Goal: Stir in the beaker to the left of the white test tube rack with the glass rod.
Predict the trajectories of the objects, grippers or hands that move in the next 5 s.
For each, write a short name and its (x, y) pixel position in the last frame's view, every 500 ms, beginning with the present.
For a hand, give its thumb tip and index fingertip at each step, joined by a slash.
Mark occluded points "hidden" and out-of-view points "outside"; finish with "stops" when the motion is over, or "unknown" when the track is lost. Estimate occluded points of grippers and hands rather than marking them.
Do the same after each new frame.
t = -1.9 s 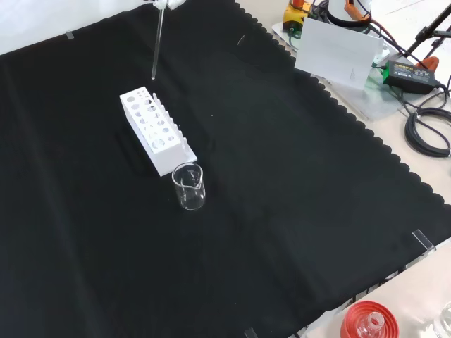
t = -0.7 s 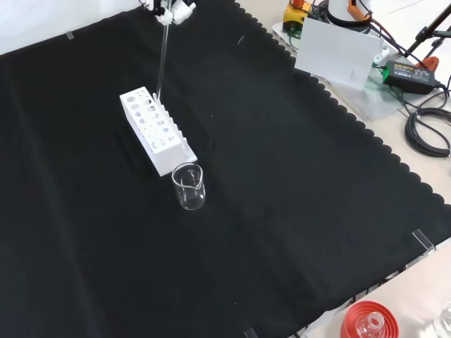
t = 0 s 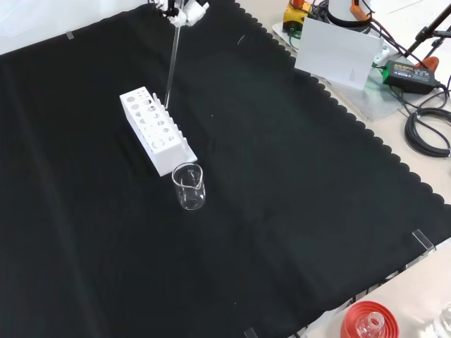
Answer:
glass stirring rod: (174, 54) (181, 56) (187, 66) (194, 78) (197, 95) (195, 108) (192, 121) (190, 131) (190, 138) (190, 145) (187, 148)
white five-fingered robot hand: (178, 20)/(172, 13) (186, 22)/(180, 14) (193, 30)/(187, 22) (201, 45)/(196, 37) (203, 64)/(199, 57) (200, 80)/(196, 73) (196, 94)/(192, 88) (193, 105)/(188, 101) (192, 114)/(187, 110) (192, 122)/(185, 119) (187, 126)/(181, 123)

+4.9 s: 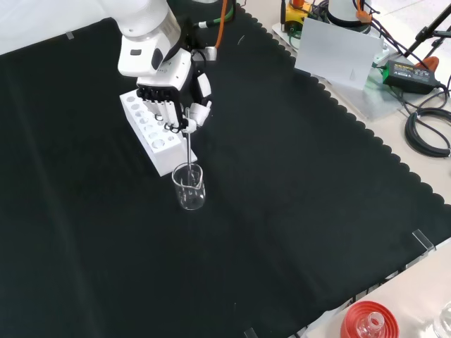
glass stirring rod: (189, 149) (178, 144) (191, 141) (184, 148) (178, 156) (174, 148) (181, 143) (179, 148) (174, 156) (174, 146) (188, 147)
white five-fingered robot hand: (190, 127)/(183, 124) (176, 120)/(170, 117) (190, 118)/(184, 114) (182, 126)/(176, 122) (174, 134)/(167, 131) (170, 126)/(163, 123) (179, 119)/(172, 116) (176, 126)/(169, 123) (170, 135)/(163, 132) (169, 124)/(162, 121) (187, 125)/(180, 122)

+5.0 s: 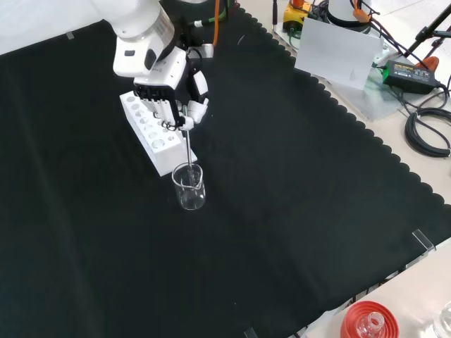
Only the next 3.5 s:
glass stirring rod: (188, 147) (186, 158) (176, 152) (184, 141) (192, 145) (190, 146) (187, 145) (185, 144)
white five-fingered robot hand: (187, 125)/(180, 122) (185, 137)/(178, 134) (173, 130)/(166, 127) (181, 118)/(174, 115) (191, 123)/(184, 120) (190, 124)/(183, 120) (187, 122)/(180, 119) (185, 120)/(178, 118)

